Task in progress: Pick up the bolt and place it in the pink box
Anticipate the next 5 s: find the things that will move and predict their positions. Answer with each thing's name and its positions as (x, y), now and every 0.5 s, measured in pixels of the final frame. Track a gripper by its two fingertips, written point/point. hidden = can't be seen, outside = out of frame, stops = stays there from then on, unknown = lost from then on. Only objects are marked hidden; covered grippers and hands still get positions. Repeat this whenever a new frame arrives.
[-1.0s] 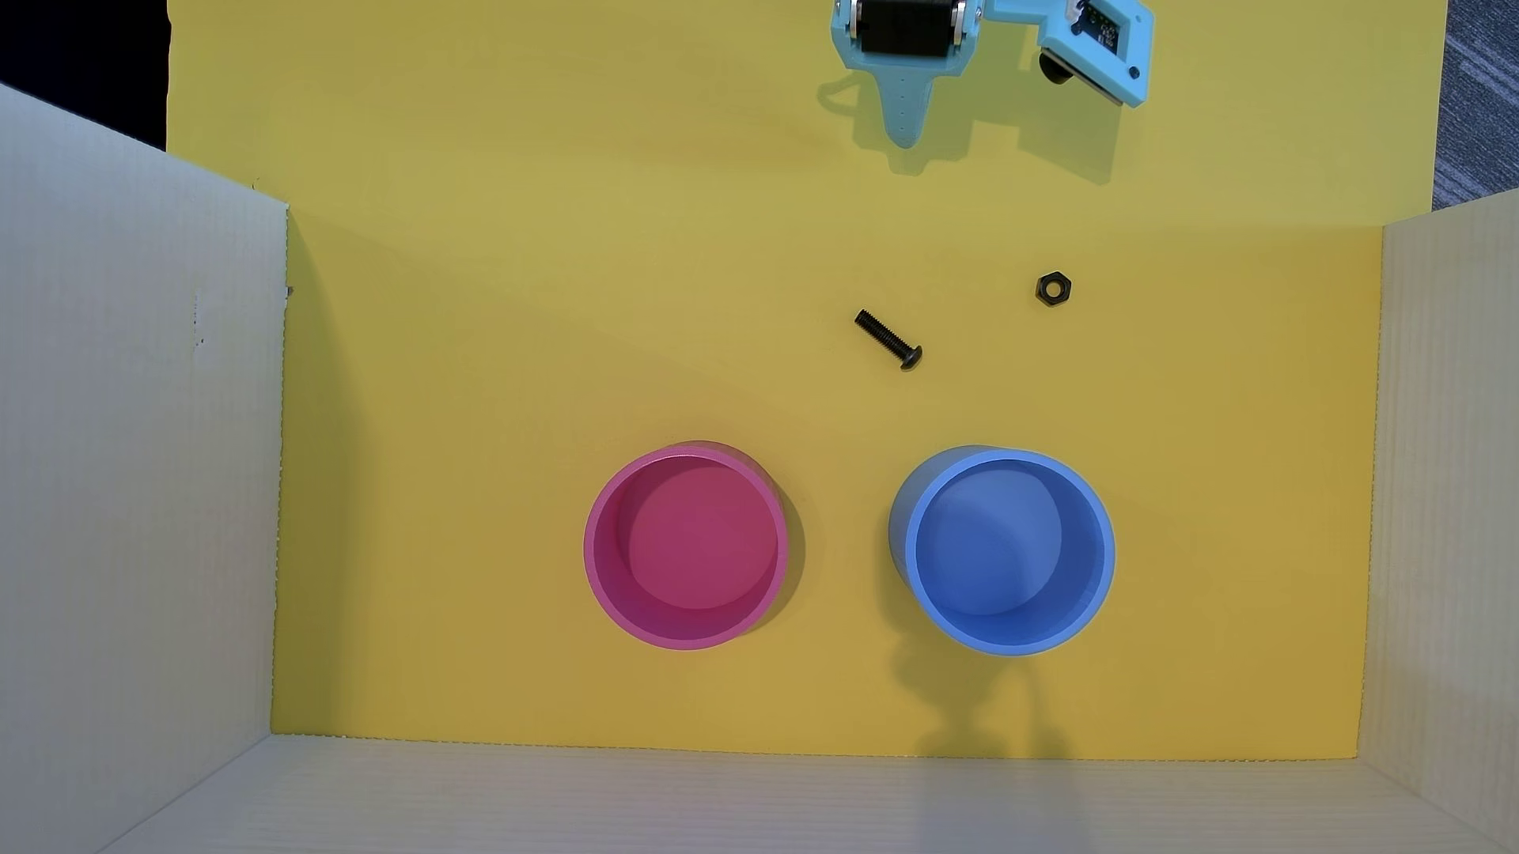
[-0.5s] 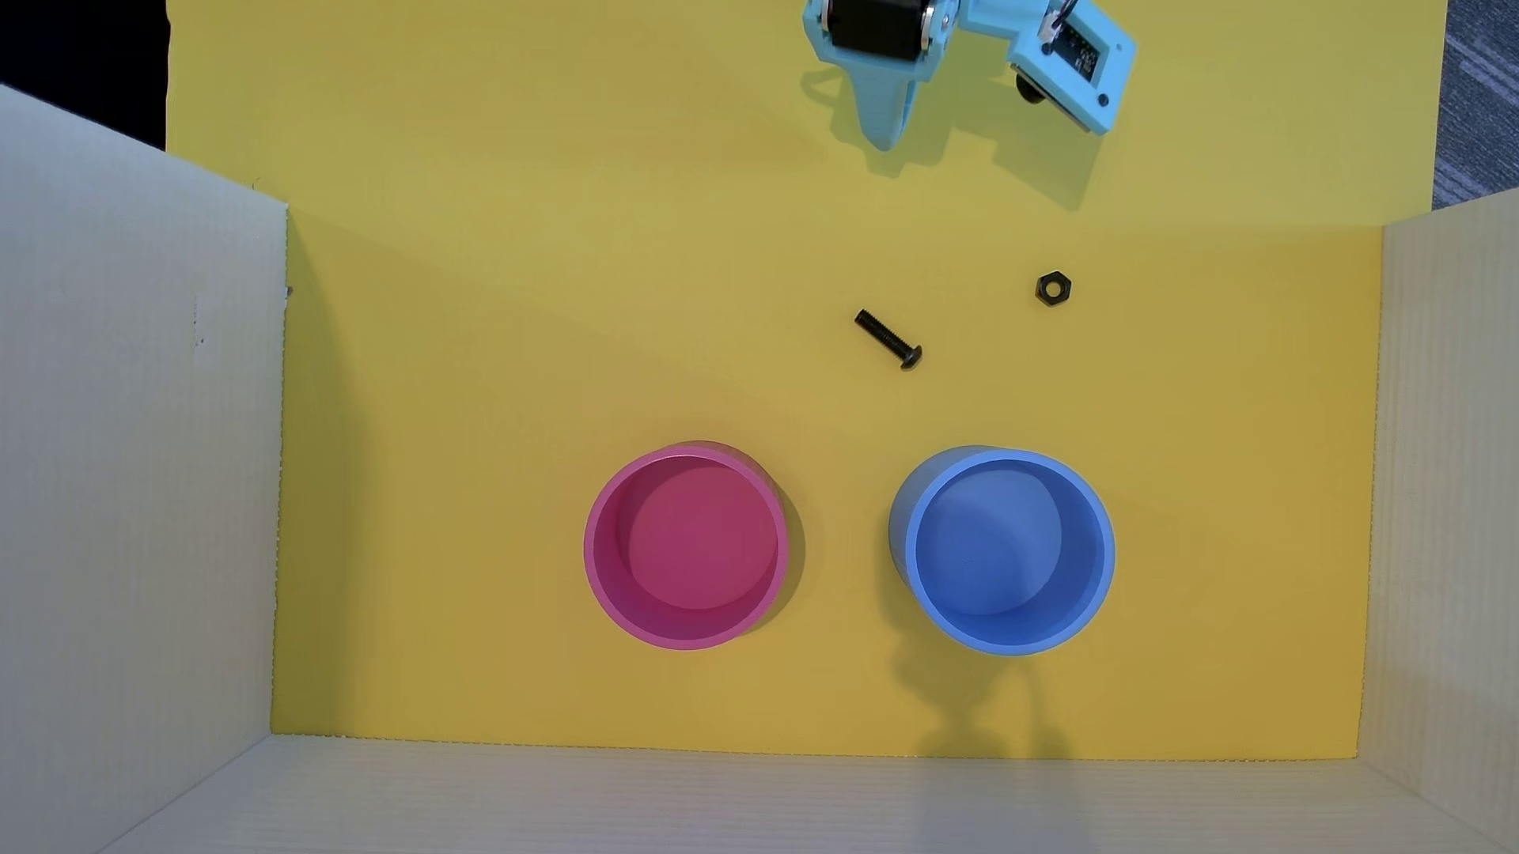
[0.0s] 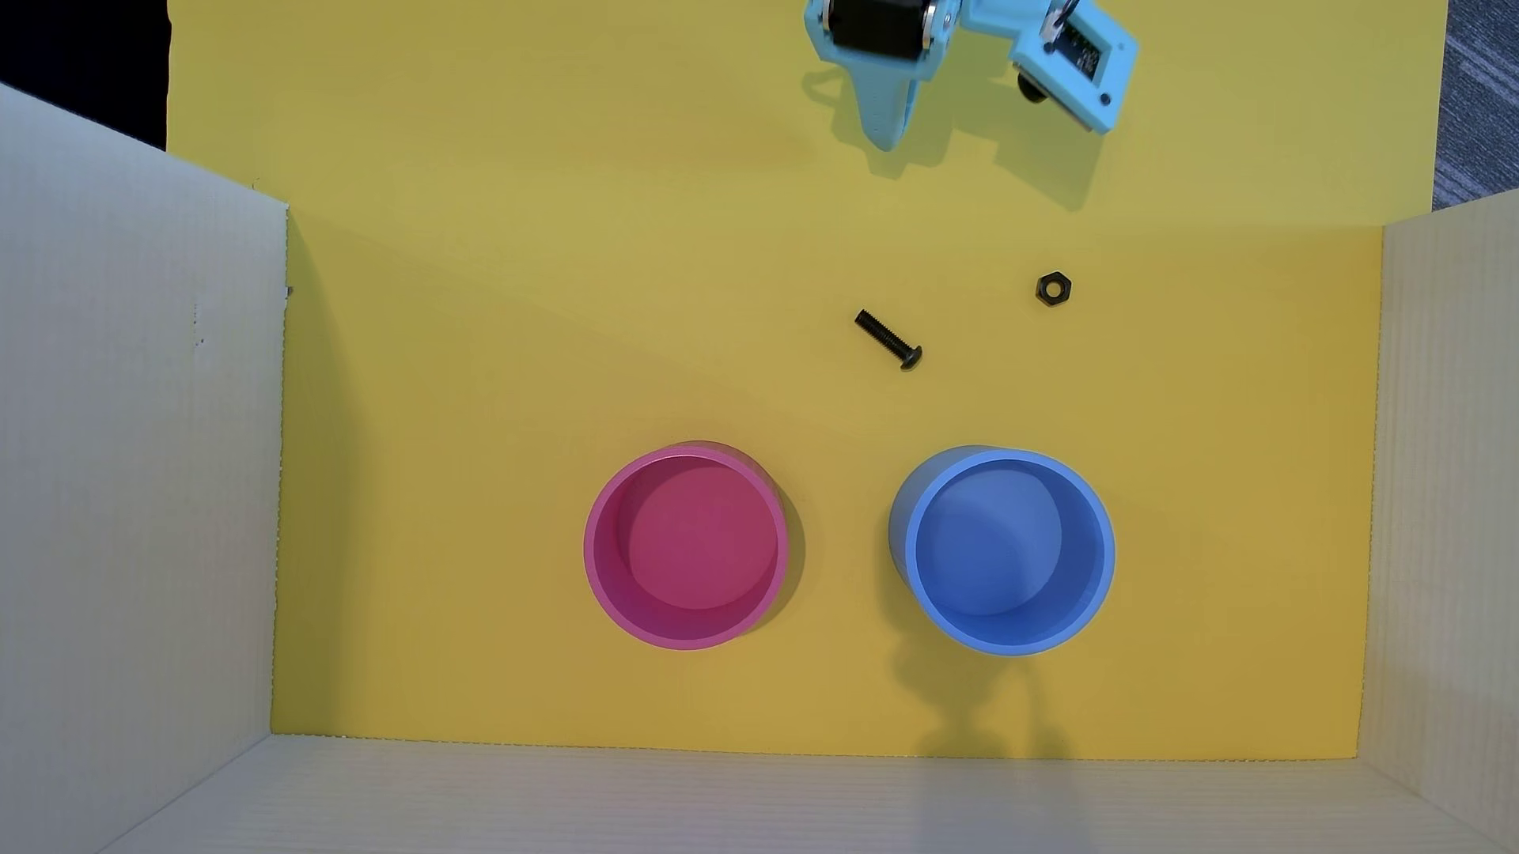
black bolt: (890, 339) (890, 339) (890, 339) (890, 339) (890, 339) (890, 339) hidden hidden hidden hidden (736, 505)
gripper: (877, 119)/(877, 120) (958, 132)/(958, 133) (985, 186)/(985, 189) (951, 213)/(950, 216) (912, 229)/(888, 294) (906, 247)/(885, 304) (904, 265)/(883, 321) (897, 273)/(884, 308) (894, 300)/(892, 305) (841, 408)/(838, 414) (745, 478)/(742, 484)

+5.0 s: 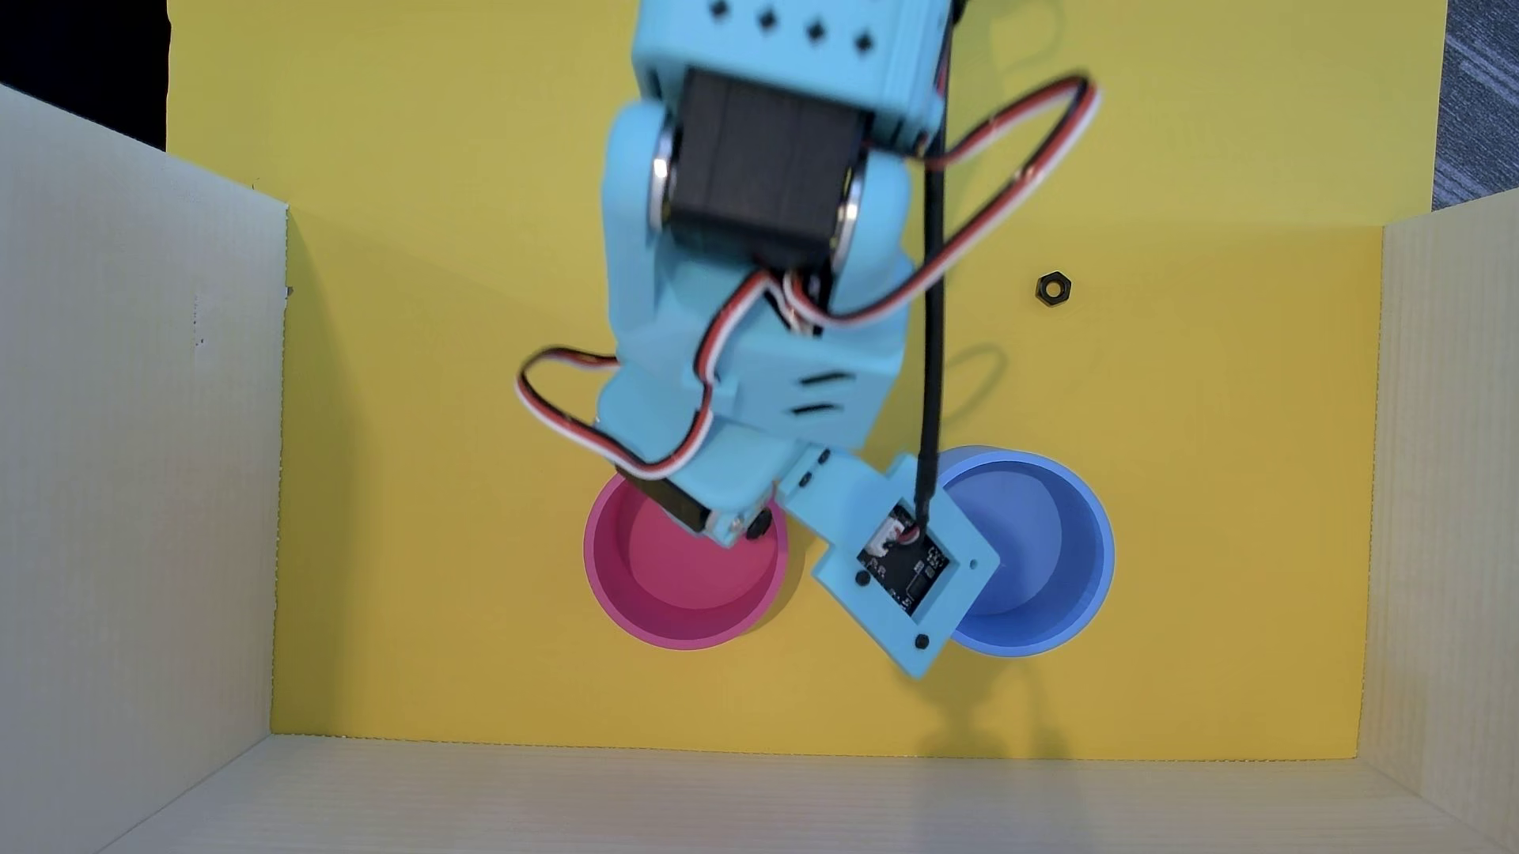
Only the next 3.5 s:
black bolt: (736, 505) (726, 541) (667, 539) (655, 520) stops
gripper: (745, 478)/(742, 484) (739, 514)/(735, 521) (759, 427)/(756, 431) (842, 236)/(842, 237) (848, 200)/(848, 200) (835, 143)/(835, 143) (855, 120)/(855, 120) (857, 120)/(857, 120)

